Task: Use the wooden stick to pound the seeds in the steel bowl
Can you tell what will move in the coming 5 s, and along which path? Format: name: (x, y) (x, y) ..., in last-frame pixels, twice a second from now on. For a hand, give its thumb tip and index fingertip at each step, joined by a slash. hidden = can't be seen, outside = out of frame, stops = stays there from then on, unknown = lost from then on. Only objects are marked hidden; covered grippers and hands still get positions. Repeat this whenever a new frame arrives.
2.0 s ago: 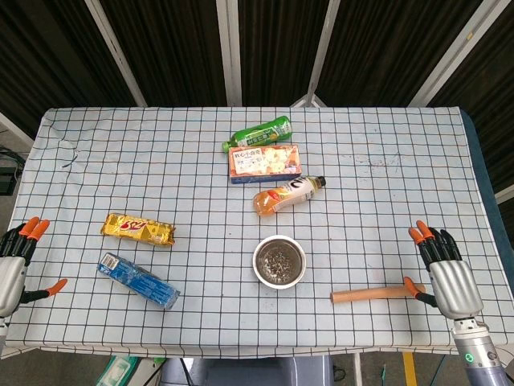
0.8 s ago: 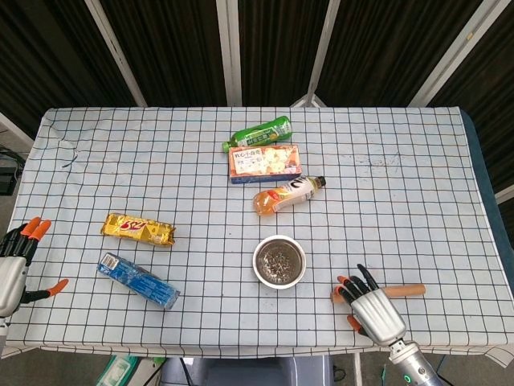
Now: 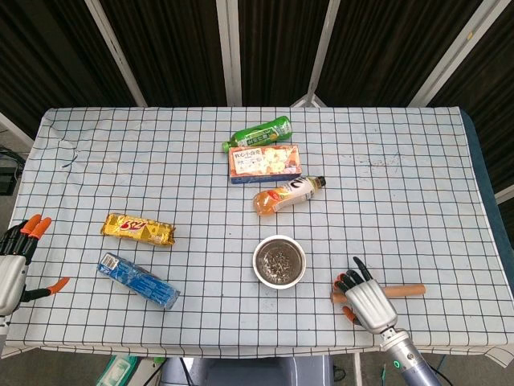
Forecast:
wooden stick: (378, 294) (379, 294) (379, 296) (380, 297) (380, 298) (379, 298) (377, 293) (376, 283) (372, 255) (367, 231) (330, 238)
right robot hand: (344, 307)/(335, 288) (343, 308)/(334, 291) (341, 307)/(334, 293) (341, 307)/(334, 294) (341, 306)/(335, 294) (340, 305)/(335, 292) (341, 295)/(338, 281) (344, 281)/(344, 265) (360, 245)/(363, 229) (373, 218)/(371, 206) (338, 231)/(335, 217)

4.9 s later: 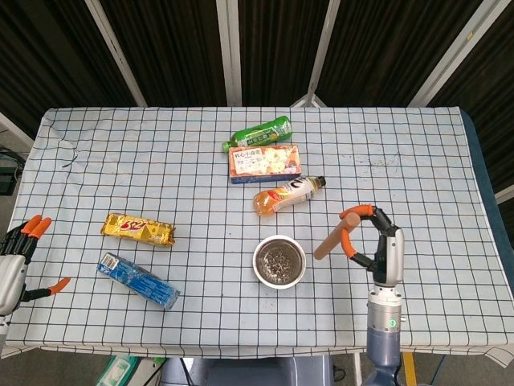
wooden stick: (336, 237) (309, 240) (293, 244) (288, 247) (288, 247) (291, 245) (292, 246) (311, 234) (352, 228) (386, 229) (379, 230)
right robot hand: (344, 230)/(341, 216) (316, 234)/(312, 220) (299, 236)/(296, 224) (292, 238)/(288, 226) (291, 239)/(288, 227) (293, 238)/(290, 226) (294, 239)/(291, 227) (312, 231)/(310, 217) (342, 226)/(341, 211) (364, 228)/(363, 215) (359, 231)/(355, 223)

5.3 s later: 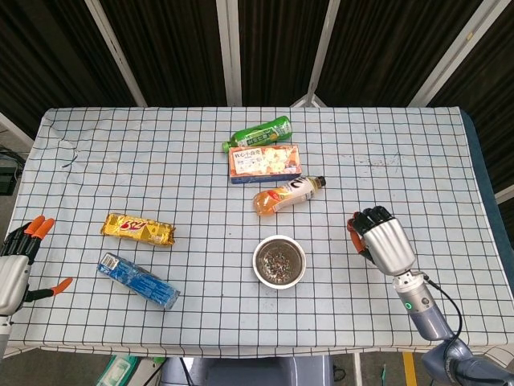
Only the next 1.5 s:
wooden stick: (375, 231) (369, 237) (354, 244) (354, 244)
right robot hand: (353, 232)/(349, 226) (348, 232)/(335, 206) (355, 232)/(344, 202) (390, 253)/(389, 209)

